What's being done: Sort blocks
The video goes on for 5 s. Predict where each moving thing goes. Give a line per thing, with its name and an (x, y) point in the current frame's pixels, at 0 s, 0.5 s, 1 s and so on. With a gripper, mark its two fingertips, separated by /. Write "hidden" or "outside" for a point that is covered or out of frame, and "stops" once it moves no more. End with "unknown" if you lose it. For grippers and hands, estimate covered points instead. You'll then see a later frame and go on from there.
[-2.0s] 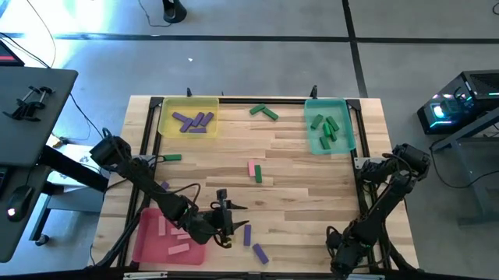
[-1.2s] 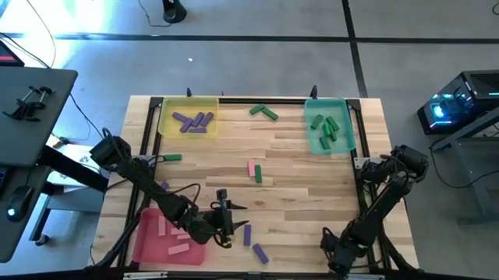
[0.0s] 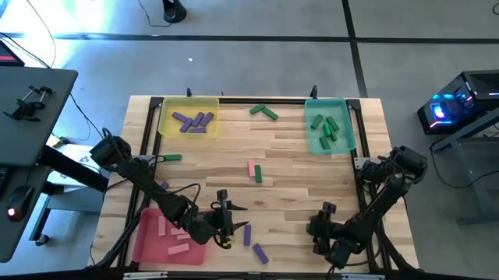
green block: hidden (311, 225) (298, 214) (313, 138) (319, 130) (323, 125) stops
robot's left gripper: (248, 210)/(249, 221) (248, 209)/(249, 220) (248, 209)/(249, 220) (248, 210)/(249, 221) (248, 211)/(249, 222) (249, 210)/(249, 221) (249, 210)/(249, 221) (249, 210)/(249, 221) (250, 207)/(251, 218) (247, 225)/(243, 235) (246, 242)/(239, 249)
robot's right gripper: (307, 230)/(310, 219) (308, 229)/(309, 221) (292, 214)/(294, 210) (287, 148)/(289, 145) (327, 128)/(330, 127) (324, 126)/(329, 124) (318, 117)/(328, 113) (304, 127)/(311, 121) (286, 175)/(290, 165) (277, 205)/(280, 195) (276, 207)/(279, 197)

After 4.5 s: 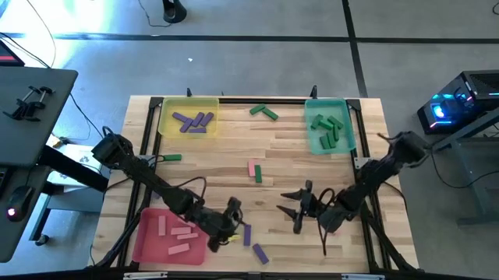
purple block: (247, 235) (247, 235) (247, 235) (247, 235) (247, 235) (253, 221) (254, 192) (234, 140) (200, 119) (200, 121) hidden
robot's left gripper: (247, 225)/(243, 235) (246, 242)/(239, 249) (272, 231)/(265, 239) (255, 235)/(244, 242) (256, 234)/(244, 240) (254, 225)/(251, 228) (261, 196)/(260, 199) (235, 132)/(236, 135) (196, 109)/(198, 111) (196, 119)/(199, 121) (197, 120)/(202, 124)

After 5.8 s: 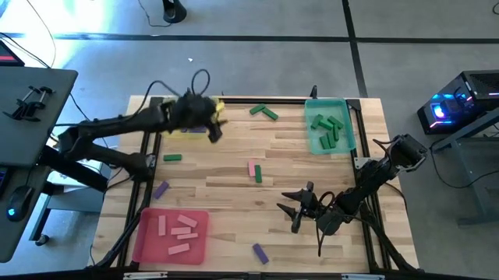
robot's left gripper: (220, 110)/(226, 119) (243, 155)/(245, 169) (259, 199)/(261, 213) (264, 200)/(268, 212) (245, 185)/(253, 195) (229, 177)/(237, 187) (225, 180)/(233, 190) stops
robot's right gripper: (277, 204)/(281, 195) (277, 204)/(281, 195) (277, 204)/(281, 195) (276, 205)/(280, 195) (258, 201)/(264, 193) (253, 183)/(260, 177) (261, 178)/(262, 177) (275, 179)/(275, 179) (268, 180)/(269, 168) (261, 178)/(258, 166) (262, 176)/(258, 165)

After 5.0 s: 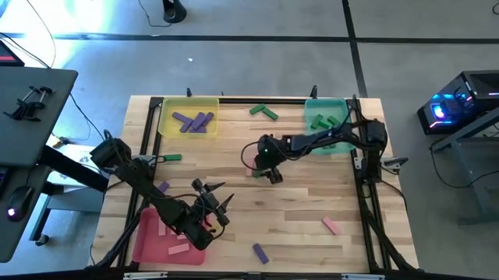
green block: (260, 170) hidden hidden hidden (325, 128) stops
robot's left gripper: (226, 183)/(234, 193) (226, 184)/(233, 195) (226, 185)/(233, 195) (226, 185)/(233, 195) (226, 183)/(234, 193) (226, 183)/(234, 193) (226, 183)/(234, 193) (228, 182)/(235, 192) (233, 174)/(242, 182) (235, 157)/(244, 165) (210, 162)/(217, 170)
robot's right gripper: (262, 176)/(258, 165) (267, 176)/(266, 173) (275, 183)/(274, 180) (320, 123)/(323, 120) (332, 119)/(336, 118) (327, 129)/(330, 128) (323, 134)/(331, 131) (317, 123)/(324, 119) (304, 147)/(310, 139) (295, 179)/(300, 169) (291, 185)/(295, 175)

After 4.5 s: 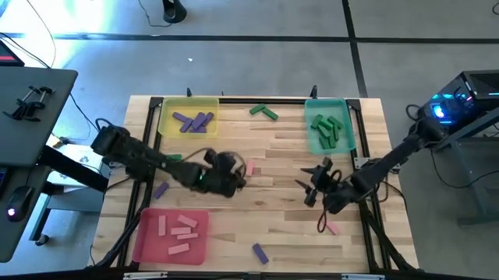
purple block: (161, 190) (161, 190) (161, 190) (161, 190) (162, 188) (176, 179) (198, 168) hidden (192, 119) stops
robot's left gripper: (235, 157)/(244, 165) (210, 162)/(217, 170) (171, 181)/(180, 188) (157, 184)/(165, 191) (159, 184)/(167, 190) (186, 169)/(192, 174) (197, 162)/(201, 168) (202, 165)/(204, 169) (209, 133)/(211, 136) (190, 115)/(192, 117) (188, 120)/(191, 123)
robot's right gripper: (295, 179)/(300, 169) (291, 185)/(295, 175) (291, 183)/(295, 174) (291, 183)/(295, 174) (289, 184)/(293, 175) (288, 183)/(293, 174) (287, 182)/(293, 173) (285, 185)/(290, 176) (282, 194)/(287, 186) stops

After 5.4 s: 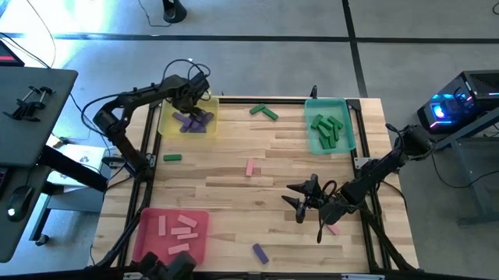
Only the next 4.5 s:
green block: (271, 114) (271, 114) (271, 114) (271, 114) (271, 114) (276, 122) (281, 130) (284, 135) hidden hidden
robot's left gripper: (185, 112)/(192, 117) (216, 112)/(221, 120) (238, 159)/(239, 171) (238, 167)/(240, 178) (238, 168)/(241, 179) (238, 168)/(241, 179) (238, 169)/(241, 180) (237, 175)/(239, 186) stops
robot's right gripper: (282, 196)/(286, 187) (286, 197)/(290, 187) (278, 183)/(284, 174) (264, 129)/(270, 122) (266, 119)/(272, 112) (272, 122)/(277, 117) (276, 127)/(277, 125) (304, 138)/(306, 135) (331, 132)/(334, 131) (332, 139)/(337, 136)

